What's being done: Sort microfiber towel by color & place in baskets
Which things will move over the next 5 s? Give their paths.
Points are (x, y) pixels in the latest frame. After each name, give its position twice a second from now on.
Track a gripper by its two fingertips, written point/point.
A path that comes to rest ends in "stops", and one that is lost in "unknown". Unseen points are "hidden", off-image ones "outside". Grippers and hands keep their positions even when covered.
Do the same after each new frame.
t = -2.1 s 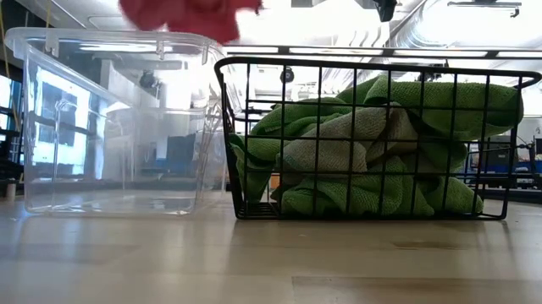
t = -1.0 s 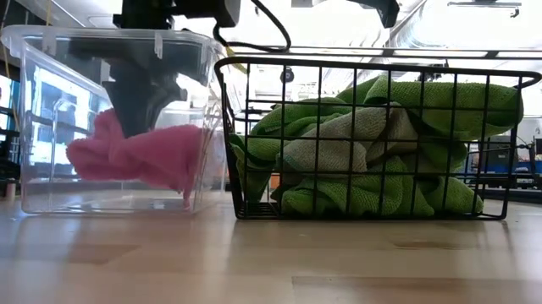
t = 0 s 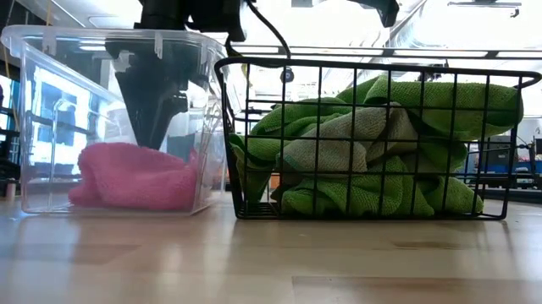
robot's left gripper: (154, 149)/(147, 143) (187, 49)/(184, 29) outside outside outside outside outside outside outside outside outside

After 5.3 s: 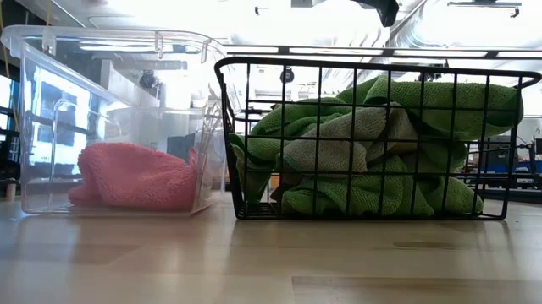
pink microfiber towel: hidden hidden hidden (205, 11) (181, 25) (157, 59) (150, 86) (145, 112) (141, 144) (139, 159) (140, 163)
robot's left gripper: outside outside outside outside outside (152, 32)/(152, 32) (158, 59)/(158, 59) (159, 73)/(159, 73) (151, 129)/(151, 129) (140, 172)/(139, 172) (151, 162)/(140, 158)
robot's right gripper: outside outside outside outside outside outside outside outside outside outside/(342, 3) outside/(343, 8)

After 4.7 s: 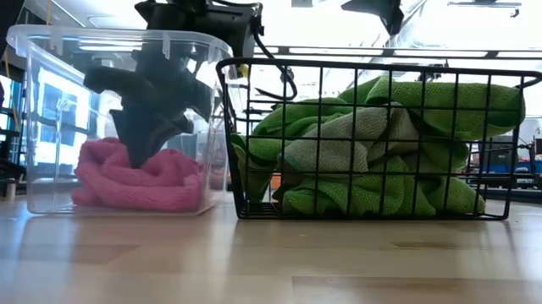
robot's left gripper: (141, 175)/(138, 175) (162, 139)/(149, 132) (187, 57)/(181, 40) outside outside outside outside outside (131, 13)/(131, 13) (136, 32)/(136, 32) (138, 60)/(138, 60)
robot's right gripper: outside/(343, 7) outside/(343, 9) outside/(343, 9) outside/(343, 9) outside/(341, 1) outside outside outside outside outside outside

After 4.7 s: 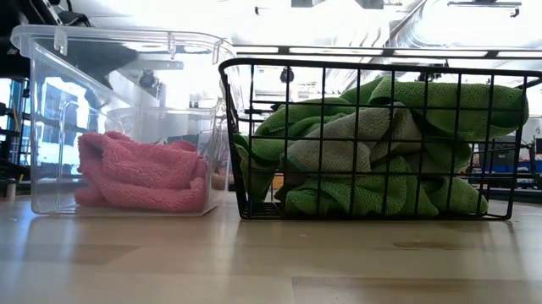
robot's left gripper: (138, 55)/(138, 55) (137, 65)/(137, 65) stops
robot's right gripper: outside outside outside outside outside (451, 3)/(439, 16) (432, 49)/(431, 50) (431, 72)/(430, 73) stops

